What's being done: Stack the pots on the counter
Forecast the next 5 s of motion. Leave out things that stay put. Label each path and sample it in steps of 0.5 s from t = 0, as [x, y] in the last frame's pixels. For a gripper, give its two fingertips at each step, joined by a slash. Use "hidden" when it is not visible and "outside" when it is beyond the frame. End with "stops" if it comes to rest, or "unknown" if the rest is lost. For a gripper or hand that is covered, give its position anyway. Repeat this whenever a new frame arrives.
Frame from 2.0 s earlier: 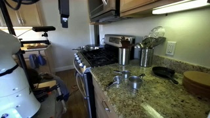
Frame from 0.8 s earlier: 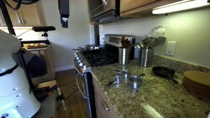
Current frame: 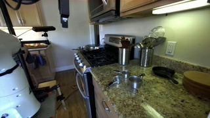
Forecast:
gripper: [66, 28]/[64, 24] [66, 28]/[64, 24] [66, 28]/[64, 24] [71, 29]/[68, 26] [85, 38]/[80, 35] [92, 52]/[87, 47] [95, 58]/[90, 53] [98, 61]/[92, 56] [102, 64]/[95, 59] [106, 68]/[99, 62] [113, 70]/[106, 64]

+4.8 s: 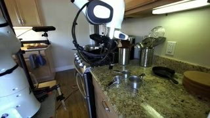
gripper: [111, 69]/[104, 63] [113, 74]/[107, 67] [114, 76]/[107, 70] [112, 79]/[105, 72] [116, 81]/[108, 74] [117, 82]/[110, 75] [116, 81]/[109, 74] [114, 82]/[107, 75] [111, 83]/[106, 76] [113, 83]/[107, 76] [113, 84]/[108, 77]

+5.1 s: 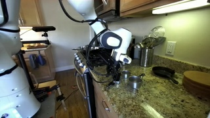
small steel pot: [115, 81] [115, 81] [115, 81] [118, 80] [121, 79] [123, 78] [124, 77] [122, 79] [120, 80] stops
gripper: [113, 85]/[108, 78] [112, 86]/[109, 81] [111, 85]/[110, 83] [112, 86]/[110, 83] [116, 83]/[114, 80] [120, 78]/[118, 76] [122, 76]/[120, 74] [122, 75]/[121, 73] [115, 76]/[114, 75] [116, 79]/[112, 75] [117, 79]/[112, 73]

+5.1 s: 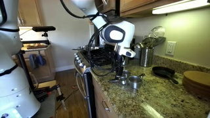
small steel pot: [120, 81] [120, 81] [120, 81] [120, 81] [120, 81] [121, 80] [123, 79] [126, 74] [125, 71] [124, 68] [123, 69]
gripper: [116, 79]/[112, 73] [116, 80]/[114, 74] [116, 82]/[115, 76] [115, 82]/[115, 79] [115, 82]/[115, 80] [115, 82]/[115, 80] [117, 80]/[117, 79] [120, 76]/[120, 74] [121, 73]/[121, 71] [120, 70]/[119, 69] [119, 71]/[118, 69]

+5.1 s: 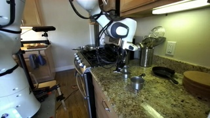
gripper: [119, 72]/[118, 70] [119, 74]/[118, 72] [121, 73]/[119, 71] [121, 73]/[119, 72] [121, 74]/[118, 71] [122, 74]/[118, 68] [121, 72]/[118, 67] [121, 71]/[118, 66] [122, 71]/[120, 66] [124, 74]/[121, 68] [125, 75]/[122, 69]

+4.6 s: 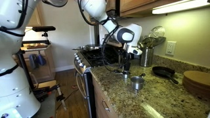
small steel pot: [124, 73] [124, 73] [124, 73] [124, 73] [124, 73] [124, 73] [125, 73] [125, 73] [126, 73] [129, 74] [133, 74]
medium steel pot: [124, 74] [124, 74] [124, 74] [124, 74] [124, 74] [124, 74] [125, 74] [125, 74] [126, 74] [129, 74] [133, 75]
gripper: [124, 74]/[121, 69] [125, 75]/[122, 69] [125, 75]/[122, 69] [126, 76]/[123, 70] [127, 76]/[124, 71] [128, 77]/[124, 71] [127, 77]/[125, 72] [128, 77]/[125, 72] [129, 77]/[126, 72] [132, 75]/[129, 71] [136, 74]/[133, 70]

